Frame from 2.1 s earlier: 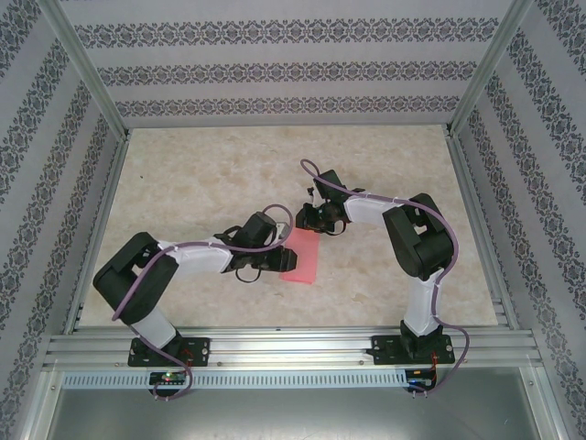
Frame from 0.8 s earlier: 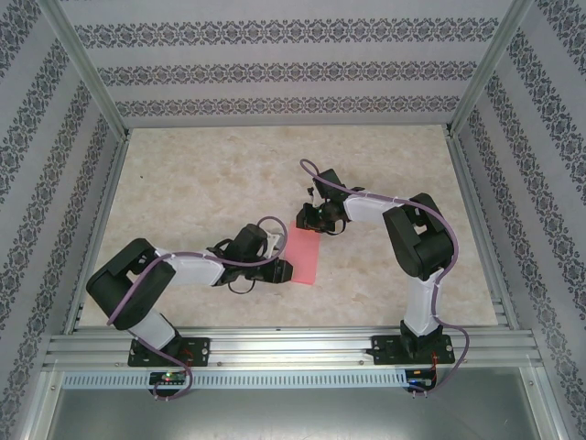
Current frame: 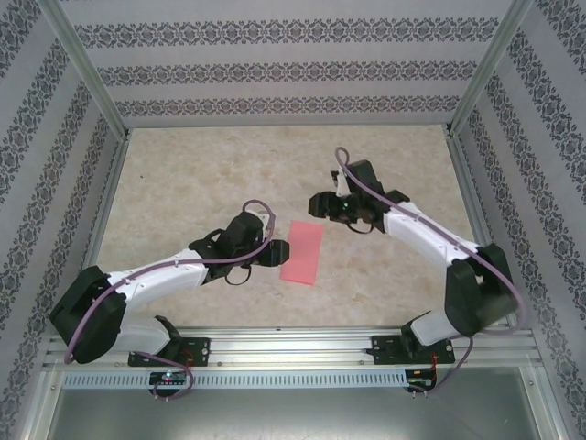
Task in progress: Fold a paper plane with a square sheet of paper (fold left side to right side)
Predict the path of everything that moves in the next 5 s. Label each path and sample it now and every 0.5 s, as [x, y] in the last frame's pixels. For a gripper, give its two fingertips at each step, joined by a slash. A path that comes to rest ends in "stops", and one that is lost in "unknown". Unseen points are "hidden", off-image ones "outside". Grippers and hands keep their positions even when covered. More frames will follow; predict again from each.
robot's left gripper: [272, 249]/[287, 251] [257, 245]/[279, 245] [258, 244]/[280, 245] [266, 245]/[287, 250] [286, 263]/[304, 276] [298, 265]/[317, 285] [300, 266]/[317, 283] [307, 273]/[309, 274] [305, 270]/[306, 270] [295, 263]/[295, 263] [292, 260]/[293, 260]
robot's right gripper: [309, 209]/[323, 213] [310, 254]/[321, 261] [306, 255]/[317, 262] [305, 250]/[315, 258] [304, 235]/[310, 241] [304, 241]/[310, 245] [305, 239]/[310, 244] [306, 243]/[312, 248] [309, 234]/[319, 242] [321, 252]/[328, 257] [308, 276]/[309, 276]

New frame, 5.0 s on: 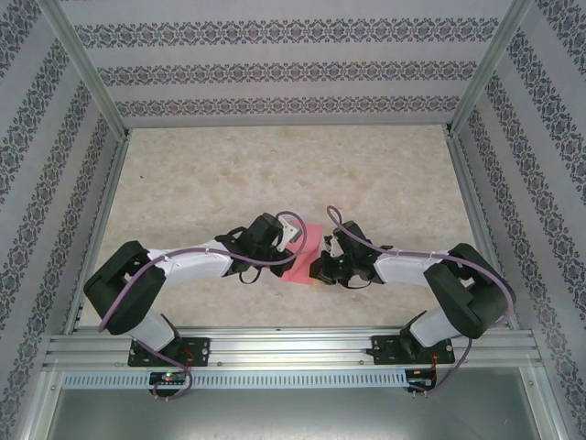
robot's right gripper: [308, 276]/[309, 276] [309, 278]/[310, 278] [309, 278]/[310, 279] [309, 278]/[310, 279] [308, 278]/[310, 279] [309, 278]/[310, 279] [308, 279]/[310, 279] [308, 279]/[310, 279] [306, 277]/[310, 279] [307, 257]/[310, 258] [301, 256]/[304, 258]

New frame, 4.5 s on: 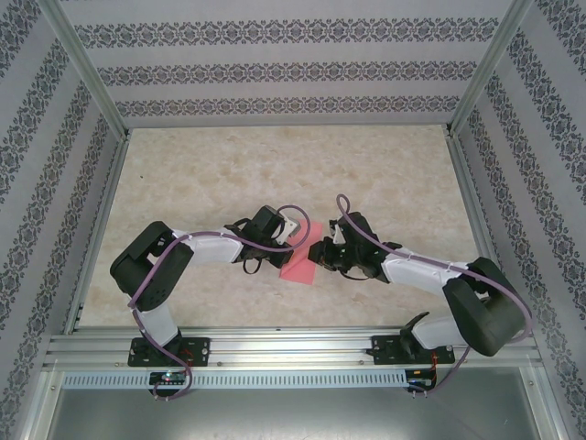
robot's left gripper: [289, 254]/[289, 255] [288, 253]/[288, 253] [288, 253]/[288, 253] [288, 253]/[289, 254] [288, 253]/[289, 254] [289, 253]/[289, 253] [288, 252]/[290, 253] [275, 238]/[286, 243] [285, 266]/[292, 270] [294, 266]/[301, 270] [290, 269]/[297, 272]

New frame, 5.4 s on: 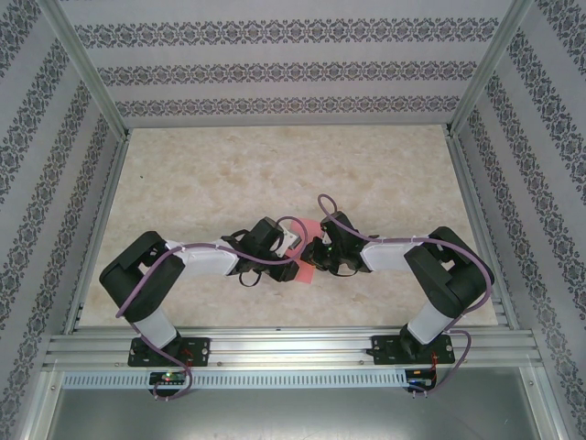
robot's left gripper: [288, 268]/[295, 272] [288, 268]/[295, 272] [288, 268]/[294, 272] [288, 268]/[294, 272] [288, 268]/[294, 271] [288, 268]/[293, 272] [288, 268]/[293, 271] [288, 269]/[293, 272] [288, 269]/[294, 272] [281, 273]/[287, 277] [272, 280]/[278, 283]
robot's right gripper: [301, 259]/[304, 261] [305, 258]/[308, 260] [300, 262]/[301, 262] [299, 260]/[299, 261] [297, 259]/[298, 260] [301, 257]/[302, 258] [315, 248]/[316, 249] [310, 243]/[312, 243] [300, 254]/[301, 255] stops

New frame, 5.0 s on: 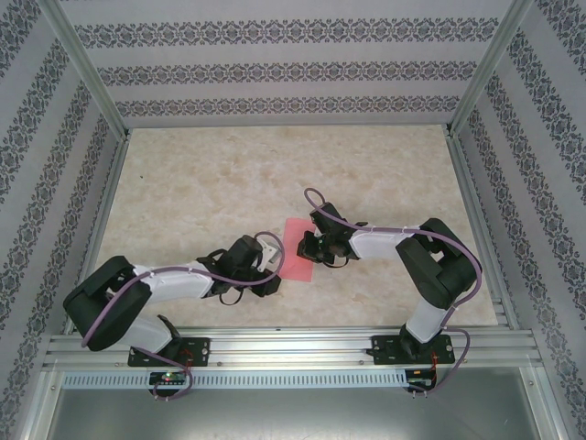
pink folded paper: [299, 249] [299, 249] [299, 249] [299, 249] [301, 248] [307, 244] stops
robot's left gripper: [272, 280]/[279, 283] [275, 271]/[281, 274] [282, 272]/[288, 274] [282, 273]/[288, 274] [282, 273]/[287, 274] [282, 273]/[287, 274] [282, 273]/[287, 275] [279, 269]/[285, 271] [289, 264]/[294, 264] [299, 260]/[304, 260] [297, 263]/[302, 264]
robot's right gripper: [299, 254]/[301, 255] [299, 254]/[301, 255] [299, 254]/[301, 255] [297, 252]/[298, 253] [286, 262]/[287, 262] [288, 263]/[288, 264] [298, 254]/[299, 255] [300, 253]/[301, 253] [299, 247]/[301, 248] [303, 250]/[304, 251] [305, 253]/[306, 254]

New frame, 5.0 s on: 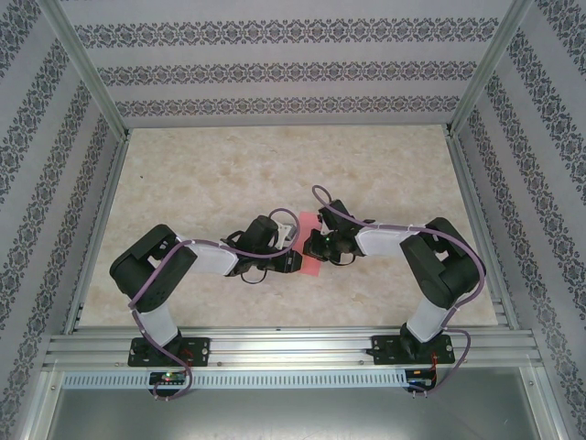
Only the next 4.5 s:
pink folded paper: [309, 244] [309, 244] [311, 243] [312, 243] [312, 242] [312, 242] [313, 240] [314, 228] [316, 217] [318, 190]
robot's left gripper: [297, 263]/[302, 264] [297, 263]/[301, 264] [295, 263]/[300, 264] [280, 270]/[287, 271] [283, 241]/[297, 243] [299, 240]/[308, 242] [302, 238]/[302, 238] [298, 238]/[298, 238] [279, 232]/[292, 233] [270, 213]/[286, 212]
robot's right gripper: [305, 253]/[306, 254] [314, 249]/[316, 250] [323, 245]/[324, 246] [325, 244]/[326, 245] [336, 229]/[349, 235] [337, 240]/[353, 246] [323, 241]/[335, 249] [309, 239]/[319, 247] [309, 238]/[310, 238] [317, 193]/[317, 193]

